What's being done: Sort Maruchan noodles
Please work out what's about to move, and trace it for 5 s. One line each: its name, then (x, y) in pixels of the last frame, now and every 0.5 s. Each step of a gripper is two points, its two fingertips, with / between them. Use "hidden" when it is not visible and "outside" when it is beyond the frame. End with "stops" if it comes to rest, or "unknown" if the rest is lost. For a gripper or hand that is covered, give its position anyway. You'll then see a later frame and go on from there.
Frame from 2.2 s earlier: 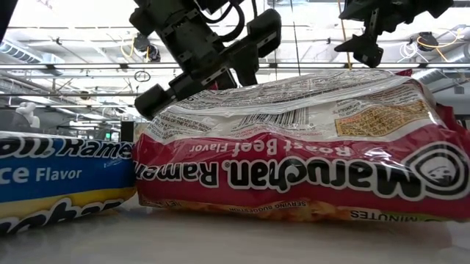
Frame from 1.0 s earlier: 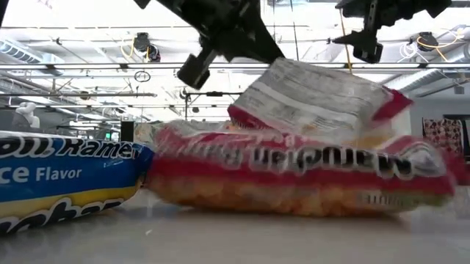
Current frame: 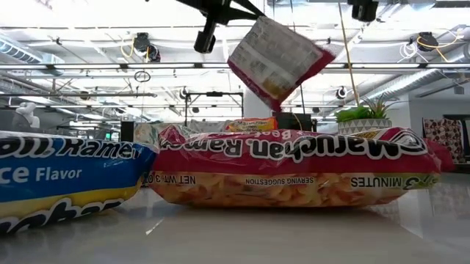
red and white ramen packet: (279, 62) (283, 37) (286, 23) (282, 19) (275, 17) (282, 5) (323, 1) (352, 1) (357, 0) (358, 0) (355, 6)
robot's left gripper: (265, 19)/(265, 19) outside outside outside outside outside outside outside outside outside outside

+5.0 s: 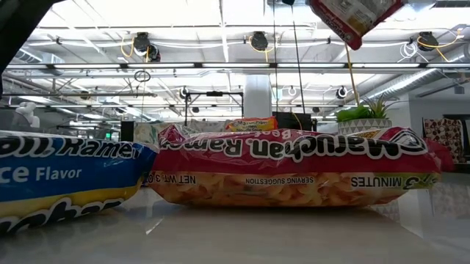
red and white ramen packet: (355, 6) (348, 10) (352, 3) (348, 0) (352, 0) (355, 0) (356, 0) (356, 0) (375, 0) hidden hidden

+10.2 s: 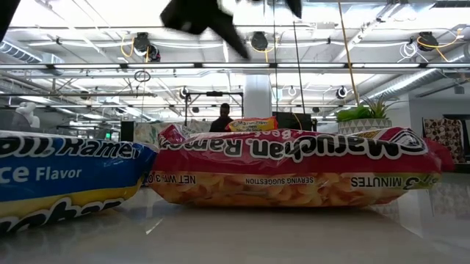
red and white ramen packet: hidden hidden hidden hidden hidden hidden hidden hidden (286, 103) (317, 59) (329, 48)
robot's left gripper: (244, 68)/(292, 33) (231, 128)/(273, 109) (220, 132)/(259, 120) (215, 162)/(262, 152) (215, 184)/(263, 174) (225, 187)/(258, 184) (236, 183)/(251, 183) (281, 138)/(281, 138) (288, 68)/(289, 68) (319, 18)/(319, 17) outside

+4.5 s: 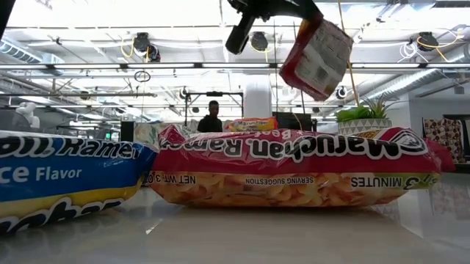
red and white ramen packet: (317, 59) (329, 48) (330, 50) (323, 60) (320, 66) (320, 66) (321, 62) (326, 55) (357, 45) (406, 26) (457, 15)
robot's left gripper: (319, 18)/(319, 17) outside outside (324, 10)/(324, 9) (321, 15)/(321, 15) (321, 15)/(322, 14) (323, 10)/(323, 9) (323, 7)/outside (320, 10)/outside (315, 21)/outside (314, 27)/outside
robot's right gripper: outside outside (371, 15)/(339, 20) (358, 26)/(327, 26) (336, 38)/(311, 37) (330, 61)/(306, 59) (324, 60)/(310, 59) (329, 49)/(317, 50) (360, 33)/(347, 39) outside/(401, 15) outside

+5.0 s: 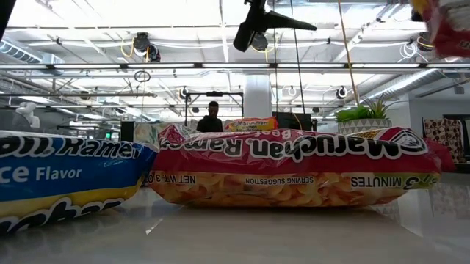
robot's left gripper: (314, 27)/outside (311, 36)/outside (310, 37)/(331, 0) (303, 50)/(325, 15) (303, 50)/(325, 15) (303, 50)/(325, 14) (304, 49)/(325, 13) (304, 49)/(325, 13) (316, 25)/outside (300, 17)/outside (249, 39)/outside

